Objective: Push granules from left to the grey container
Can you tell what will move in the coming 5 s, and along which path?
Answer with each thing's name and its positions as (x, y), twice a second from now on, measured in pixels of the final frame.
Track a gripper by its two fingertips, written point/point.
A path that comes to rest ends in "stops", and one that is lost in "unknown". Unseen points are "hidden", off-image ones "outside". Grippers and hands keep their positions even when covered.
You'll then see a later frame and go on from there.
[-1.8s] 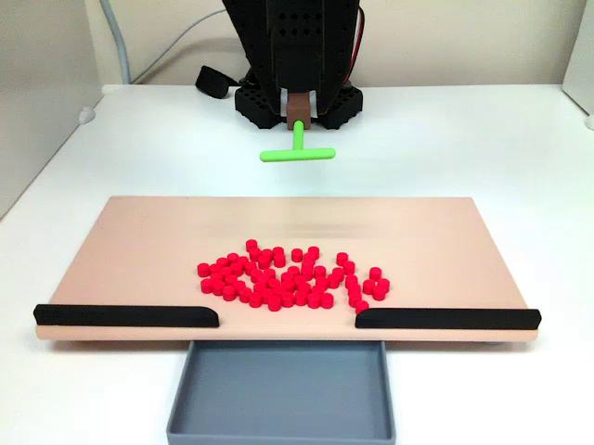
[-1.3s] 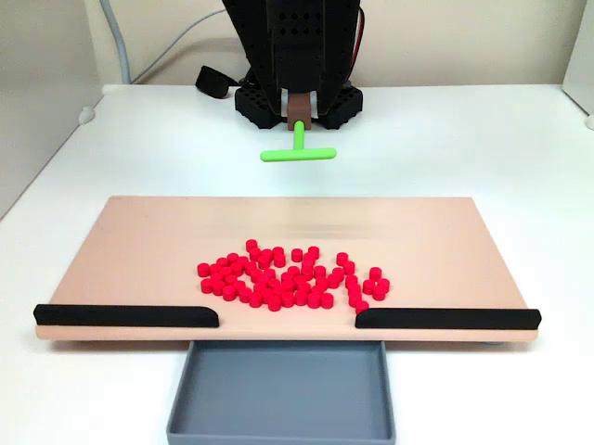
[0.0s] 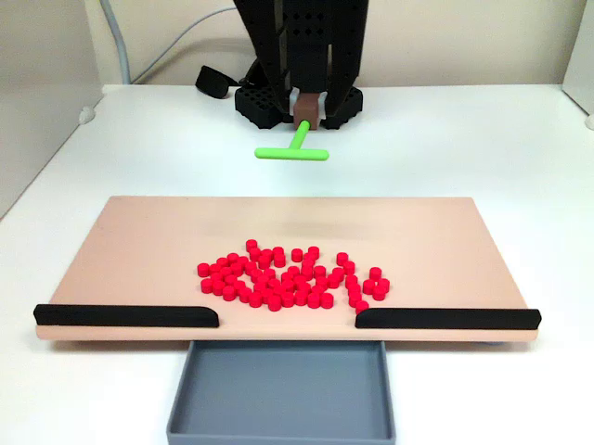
green T-shaped pusher with brown grip: (298, 132) (344, 145) (391, 159) (432, 203) (453, 242) (446, 261) (437, 273) (427, 275) (418, 277) (414, 279) (408, 279)
gripper: (293, 107)/(307, 109) (345, 97)/(357, 101) (417, 126)/(426, 133) (475, 192)/(483, 202) (496, 227)/(503, 237) (488, 239)/(495, 250) (478, 255)/(484, 266) (465, 260)/(470, 270) (458, 261)/(463, 272) (452, 262)/(458, 273) (446, 263)/(452, 275)

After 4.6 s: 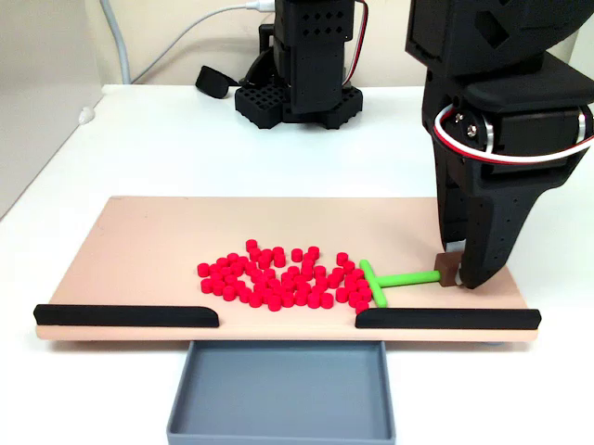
green T-shaped pusher with brown grip: (413, 279) (406, 280) (399, 280) (391, 282) (386, 285) (380, 288) (374, 290) (372, 292) (371, 292) (375, 252) (380, 203)
pile of red granules: (287, 278) (285, 279) (284, 279) (282, 280) (280, 281) (279, 281) stops
red granule: (362, 307) (360, 308) (357, 311) (352, 315) (346, 317) (340, 320) (335, 364) (324, 426) (327, 435) stops
red granule: (327, 300) (326, 302) (325, 304) (323, 307) (318, 311) (314, 315) (310, 320) (308, 322) (308, 357) (309, 367) (310, 367)
gripper: (452, 262)/(458, 273) (444, 263)/(450, 275) (439, 264)/(444, 275) (432, 265)/(438, 276) (426, 266)/(433, 278) (418, 266)/(425, 278) (408, 268)/(416, 279) (406, 269)/(414, 280) (405, 269)/(414, 280) (405, 263)/(414, 274) (413, 211)/(424, 219)

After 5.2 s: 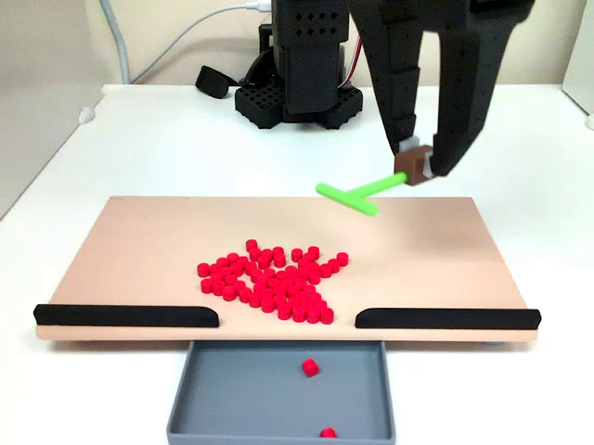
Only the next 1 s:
green T-shaped pusher with brown grip: (381, 183) (321, 110) (282, 85)
gripper: (405, 164)/(418, 171) (319, 60)/(336, 62) (254, 70)/(271, 70)

